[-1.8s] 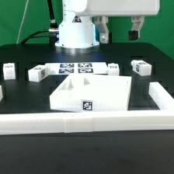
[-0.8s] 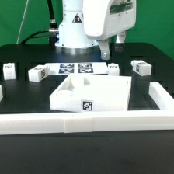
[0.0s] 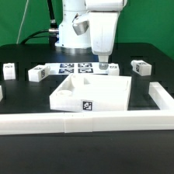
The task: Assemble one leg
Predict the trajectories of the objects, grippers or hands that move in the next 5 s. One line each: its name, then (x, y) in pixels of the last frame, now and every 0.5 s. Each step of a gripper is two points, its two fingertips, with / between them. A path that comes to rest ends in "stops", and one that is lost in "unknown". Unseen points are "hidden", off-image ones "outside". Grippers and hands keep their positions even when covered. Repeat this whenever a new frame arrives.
white square tabletop: (94, 92) (94, 92) (94, 92) (94, 92) (94, 94) (98, 94) (103, 94) (109, 96) (113, 97) (118, 99) (122, 100)
gripper: (104, 67)/(105, 58) (101, 73)/(103, 64) (100, 85)/(103, 75) (99, 89)/(102, 79) (100, 85)/(100, 83) (100, 84)/(100, 83) (102, 84)/(102, 83) (104, 85)/(103, 84) (114, 89)/(114, 88) (117, 89)/(117, 88) (117, 93)/(116, 85)

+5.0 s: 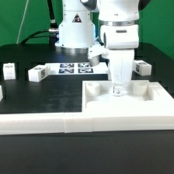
gripper: (117, 93)/(116, 85) (118, 94)/(115, 84) (120, 76)/(118, 68) (119, 68)/(119, 61) (113, 69)/(128, 62) (127, 65)/(148, 61) (129, 65)/(151, 62) (136, 64)/(157, 60) (134, 65)/(154, 62) (133, 65)/(153, 63) (131, 68)/(151, 66)

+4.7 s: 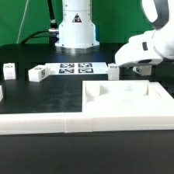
white table leg with tags: (141, 67) (140, 68) (139, 68) (141, 64) (144, 59) (147, 55) (149, 55) (151, 51) (151, 51) (153, 63) (153, 77)
gripper: (132, 67)/(151, 65) (130, 68)/(150, 67) (135, 68)/(145, 67) (135, 68)/(144, 67) (137, 50)/(147, 50) (140, 54)/(150, 53) (143, 53)/(154, 52) (145, 48)/(157, 46) (144, 49)/(156, 47) (146, 58)/(159, 57) (144, 75)/(158, 73)

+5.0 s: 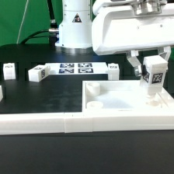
white square tabletop: (122, 100) (122, 100) (123, 100) (123, 100) (123, 100) (123, 100) (123, 100) (123, 100) (123, 100) (119, 100) (121, 100)
white table leg with tags: (153, 77) (154, 80) (156, 83) (157, 86) (157, 86) (157, 86) (157, 86) (157, 86) (157, 86) (152, 85) (154, 86)
gripper: (144, 75)/(158, 73) (146, 77)/(160, 76) (149, 84)/(163, 82) (150, 83)/(164, 81) (141, 85)/(171, 80) (139, 77)/(170, 73) (141, 80)/(170, 75) (134, 83)/(164, 76) (135, 83)/(167, 77) (145, 81)/(159, 79) (149, 81)/(165, 80)

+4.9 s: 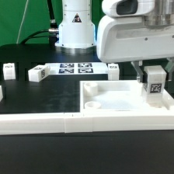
gripper: (146, 82)/(162, 80) (148, 79)/(163, 80) (148, 78)/(161, 81) (139, 79)/(172, 82) (137, 82)/(172, 81) (139, 84)/(169, 80) (147, 83)/(161, 81) (147, 83)/(163, 84) (146, 82)/(159, 85) (146, 82)/(154, 86) (140, 80)/(166, 87)

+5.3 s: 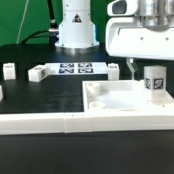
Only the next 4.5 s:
gripper: (141, 80)/outside (141, 81)/outside (145, 82)/(170, 80) (147, 83)/(162, 82) (143, 85)/(159, 86) (143, 83)/(154, 87) (143, 82)/(150, 87) (144, 81)/(150, 89) (140, 80)/(164, 89) (136, 82)/(171, 86)

